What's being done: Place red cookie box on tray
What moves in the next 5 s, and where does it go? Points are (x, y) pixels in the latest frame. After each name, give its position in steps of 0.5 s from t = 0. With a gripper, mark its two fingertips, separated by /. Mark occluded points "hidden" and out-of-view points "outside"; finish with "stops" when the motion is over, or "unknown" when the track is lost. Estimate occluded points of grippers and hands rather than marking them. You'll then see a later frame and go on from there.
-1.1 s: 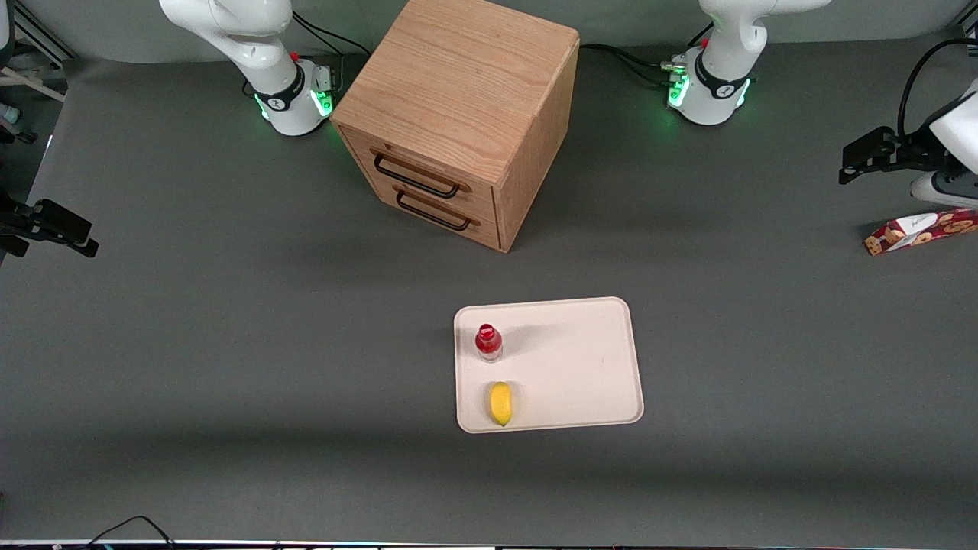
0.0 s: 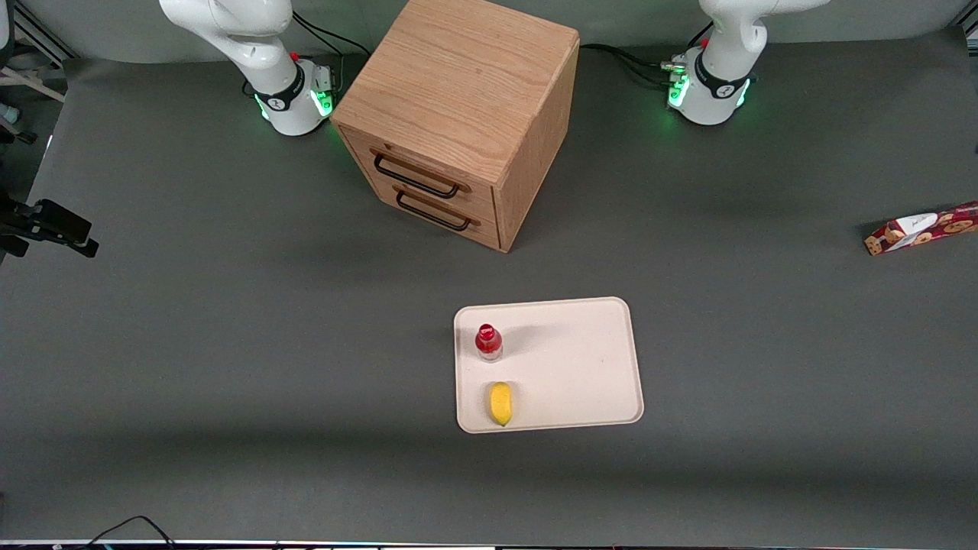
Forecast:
red cookie box: (926, 229) (926, 229) (926, 229) (926, 231) (932, 239) (958, 251) (969, 272) (851, 278) (759, 292) (705, 319) (650, 346)
right gripper: outside outside outside (941, 242)/(923, 213) (935, 237)/(925, 225) outside outside outside (743, 295)/(749, 279) (689, 322)/(693, 308) (635, 349)/(638, 337)

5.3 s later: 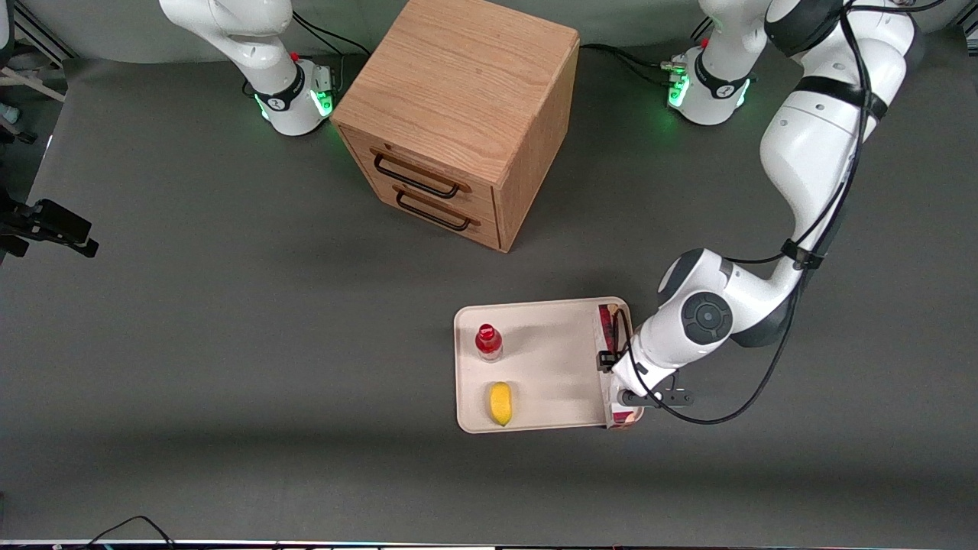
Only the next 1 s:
right gripper: (601, 367)/(602, 356) (677, 323)/(678, 311) (753, 280)/(754, 265)

